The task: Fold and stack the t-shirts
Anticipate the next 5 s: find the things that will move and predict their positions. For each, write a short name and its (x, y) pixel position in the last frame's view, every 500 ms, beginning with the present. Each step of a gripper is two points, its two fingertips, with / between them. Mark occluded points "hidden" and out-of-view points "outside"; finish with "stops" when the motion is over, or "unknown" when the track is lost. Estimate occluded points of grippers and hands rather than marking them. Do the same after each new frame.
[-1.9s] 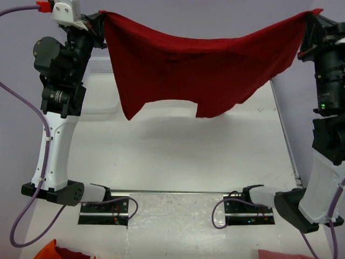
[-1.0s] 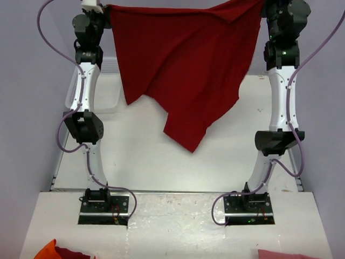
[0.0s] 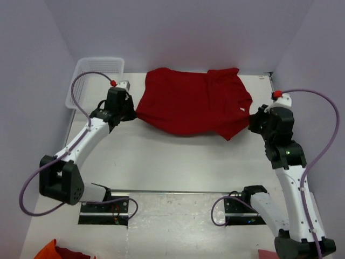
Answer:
dark red t-shirt: (195, 103) (191, 134) stops
robot's left gripper: (135, 114)/(135, 114) (127, 138)/(127, 138) (126, 145)/(126, 145) (129, 132)/(129, 132) (127, 132)/(127, 132) (126, 133)/(126, 133) (124, 131)/(129, 130) (126, 121)/(129, 120) (144, 132)/(144, 132) stops
robot's right gripper: (251, 117)/(251, 117) (238, 143)/(238, 143) (239, 144)/(239, 144) (240, 144)/(240, 144) (242, 144)/(242, 144) (240, 138)/(240, 138) (236, 134)/(238, 135) (228, 122)/(242, 127) (217, 146)/(227, 149) (217, 152)/(223, 156) (216, 153)/(221, 156)

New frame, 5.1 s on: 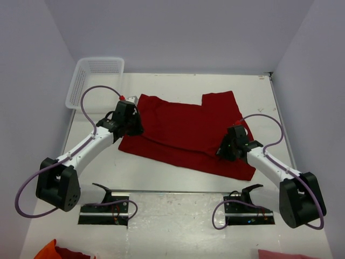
robot's left gripper: (144, 131)/(144, 131) (144, 132)/(144, 132) (144, 132)/(144, 132) (143, 134)/(143, 134) (143, 138)/(144, 138) (150, 138)/(150, 138) (150, 138)/(150, 138) (151, 138)/(151, 138) (151, 138)/(151, 138) (151, 140)/(151, 140) (153, 141)/(153, 141)
robot's right gripper: (216, 153)/(221, 156) (215, 156)/(218, 157) (215, 149)/(215, 149) (208, 127)/(217, 130) (218, 122)/(226, 125) (213, 139)/(215, 139) (208, 138)/(215, 140) (206, 134)/(213, 135) (209, 135)/(209, 135) (203, 128)/(210, 130) (211, 118)/(219, 120)

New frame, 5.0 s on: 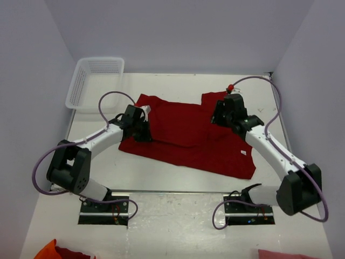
dark red t-shirt: (190, 134) (190, 134) (190, 134) (190, 134) (190, 134) (190, 134) (190, 134) (190, 134) (190, 133) (185, 133) (182, 134)
robot's left gripper: (153, 141)/(153, 141) (171, 146)/(171, 146) (175, 142)/(175, 142) (176, 136)/(176, 136) (154, 115)/(154, 115) (151, 135)/(151, 135) (156, 138)/(156, 138) (156, 141)/(156, 141) (154, 137)/(154, 137) (145, 139)/(145, 139) (138, 135)/(138, 135)
robot's right gripper: (211, 118)/(219, 120) (220, 130)/(221, 130) (222, 131)/(223, 131) (223, 134)/(223, 134) (221, 136)/(221, 136) (219, 136)/(220, 136) (219, 136)/(220, 136) (219, 136)/(220, 136) (216, 140)/(217, 140) (214, 139)/(215, 139) (211, 138)/(211, 138)

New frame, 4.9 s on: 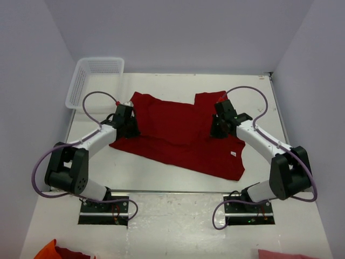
robot's left gripper: (139, 134)/(139, 134) (137, 138)/(137, 138) (135, 138)/(135, 138) (133, 139)/(133, 139) (130, 142)/(130, 142) (129, 144)/(129, 144) (130, 127)/(134, 126) (136, 103)/(136, 103) (147, 112)/(147, 112) (147, 112)/(147, 112) (135, 114)/(135, 114)
robot's right gripper: (211, 136)/(211, 136) (210, 141)/(210, 141) (206, 147)/(206, 147) (205, 144)/(205, 144) (206, 143)/(206, 143) (208, 141)/(208, 141) (205, 106)/(218, 109) (219, 106)/(219, 106) (206, 132)/(206, 132) (206, 138)/(206, 138) (203, 144)/(203, 144)

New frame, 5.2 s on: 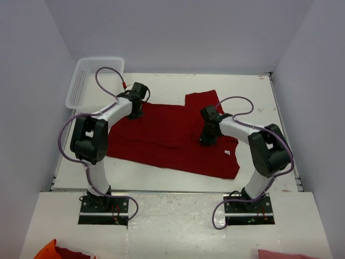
dark red t-shirt: (175, 134) (175, 136) (173, 145) (169, 153) stops
robot's left gripper: (133, 118)/(133, 118) (130, 126)/(130, 126) (125, 138)/(125, 138) (122, 148)/(122, 148) (120, 142)/(120, 142) (127, 118)/(127, 118) (132, 116)/(132, 116) (139, 114)/(139, 114) (141, 109)/(141, 109) (144, 113)/(144, 113) (144, 112)/(144, 112)
robot's right gripper: (203, 145)/(203, 145) (203, 147)/(203, 147) (202, 152)/(202, 152) (198, 162)/(198, 162) (205, 169)/(205, 169) (213, 114)/(218, 115) (213, 102)/(219, 103) (208, 105)/(215, 107) (207, 107)/(215, 109) (207, 108)/(215, 111) (207, 111)/(215, 114)

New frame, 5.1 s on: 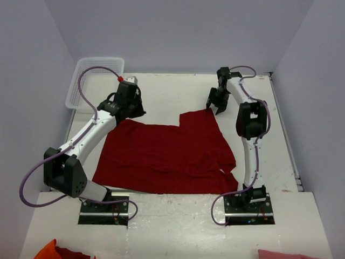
robot's left gripper: (144, 112)/(144, 112) (144, 112)/(144, 112) (144, 112)/(144, 112) (144, 111)/(144, 111) (162, 118)/(166, 118) (192, 106)/(197, 108) (195, 110)/(201, 113) (193, 110)/(199, 113) (194, 113)/(194, 113) (191, 116)/(191, 116) (190, 121)/(190, 121)
robot's right gripper: (207, 111)/(215, 114) (204, 109)/(212, 112) (207, 110)/(215, 111) (208, 113)/(215, 114) (210, 106)/(220, 108) (217, 106)/(228, 110) (220, 110)/(231, 114) (219, 108)/(231, 112) (217, 107)/(228, 110) (211, 106)/(221, 109) (205, 110)/(215, 113)

